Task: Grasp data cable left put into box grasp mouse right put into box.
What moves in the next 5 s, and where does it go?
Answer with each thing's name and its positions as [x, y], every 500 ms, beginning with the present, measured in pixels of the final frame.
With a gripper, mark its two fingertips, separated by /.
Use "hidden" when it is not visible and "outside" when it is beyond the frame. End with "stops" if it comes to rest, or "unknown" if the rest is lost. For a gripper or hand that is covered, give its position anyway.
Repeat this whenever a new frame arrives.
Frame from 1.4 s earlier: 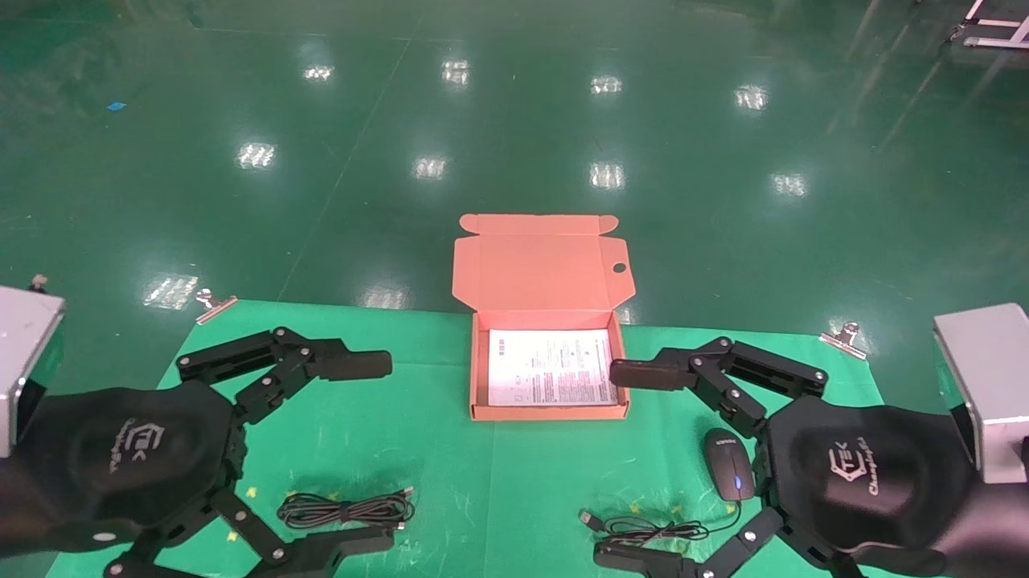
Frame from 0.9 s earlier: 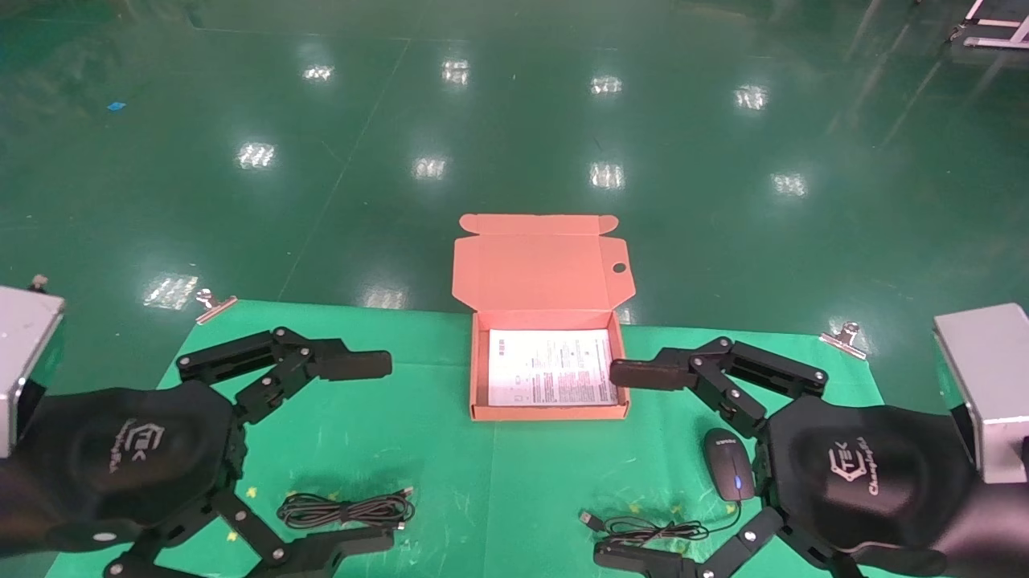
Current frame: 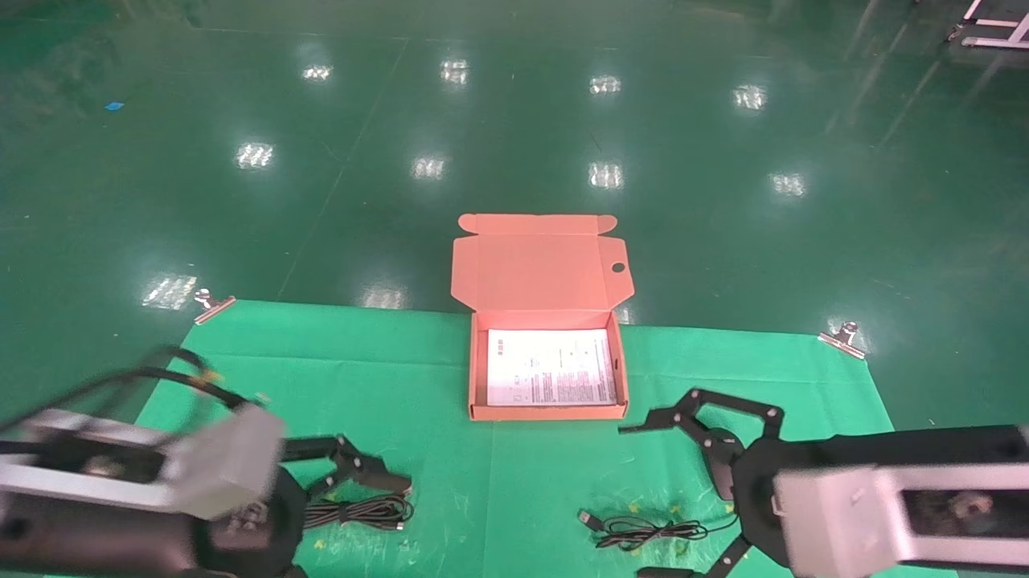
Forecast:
black coiled data cable: [346, 511] [346, 511] [346, 511] [346, 511] [346, 511] [346, 511] [347, 512] [344, 509] [324, 430] [330, 318] [366, 204]
black wired mouse: [717, 477] [717, 477] [717, 477] [717, 477] [717, 477] [717, 477] [717, 477] [715, 474] [723, 413] [672, 302] [579, 186]
robot's left gripper: outside/[407, 508] outside/[361, 520] [335, 568]/[354, 497] [345, 548]/[354, 483] [346, 546]/[348, 484] [347, 544]/[348, 486] [349, 536]/[350, 496] [351, 524]/[351, 509] [327, 475]/[327, 467] [322, 326]/[323, 318] [362, 212]/[361, 204]
robot's right gripper: [651, 569]/[633, 460] [708, 558]/[669, 485] [704, 550]/[673, 482] [682, 555]/[662, 488] [685, 554]/[666, 490] [685, 551]/[667, 490] [679, 542]/[667, 499] [674, 528]/[669, 511] [705, 450]/[704, 445] [681, 238]/[682, 234] [575, 101]/[577, 96]

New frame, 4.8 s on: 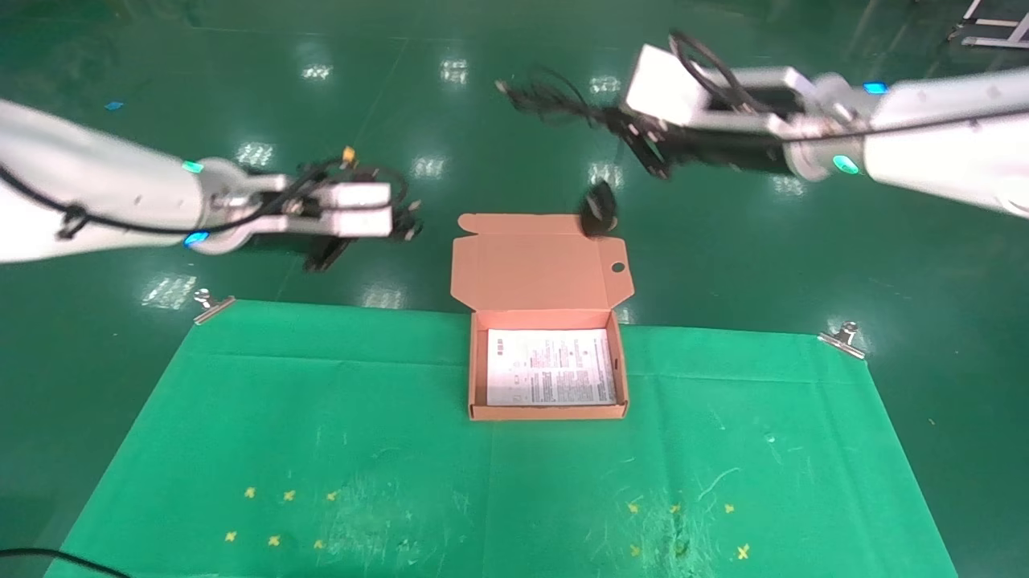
black coiled data cable: [357, 222] [379, 177] [326, 236] [306, 246] [286, 255] [322, 258] [445, 292] [486, 315] [527, 337] [537, 362] [537, 364]
black wired mouse: [590, 189] [563, 181] [535, 244] [527, 310] [518, 376] [521, 379] [537, 380] stops
robot's left gripper: [349, 245]/[349, 237] [361, 204]/[360, 195] [310, 251]/[310, 243] [271, 271]/[271, 263] [271, 272]/[270, 264] [325, 280]/[325, 273] [445, 303]/[445, 296] [510, 320]/[510, 313] [533, 330]/[534, 323] [525, 320]/[527, 305] [490, 252]/[490, 213]
robot's right gripper: [610, 138]/[611, 134] [554, 94]/[555, 89] [530, 172]/[531, 168] [507, 252]/[508, 248] [531, 319]/[532, 316] [554, 335]/[556, 330] [636, 309]/[645, 291] [687, 287]/[710, 245] [696, 286]/[725, 233] [697, 279]/[728, 224] [703, 240]/[734, 179]

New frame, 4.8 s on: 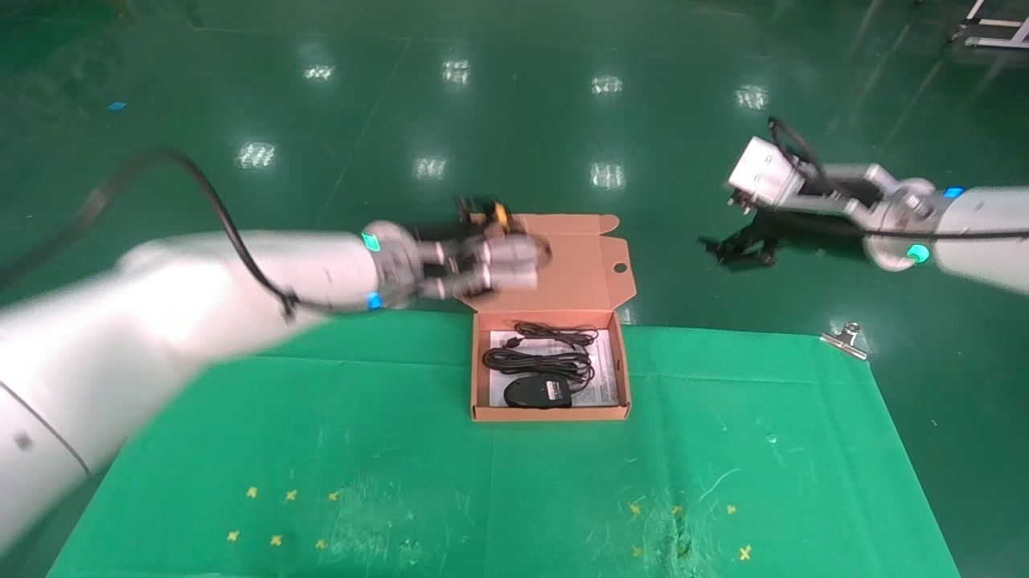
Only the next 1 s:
robot's left gripper: [503, 271]/[505, 243] [485, 288]/[480, 236] [490, 358]/[471, 296]
robot's right gripper: [704, 249]/[735, 190] [681, 265]/[712, 205] [634, 321]/[665, 261]

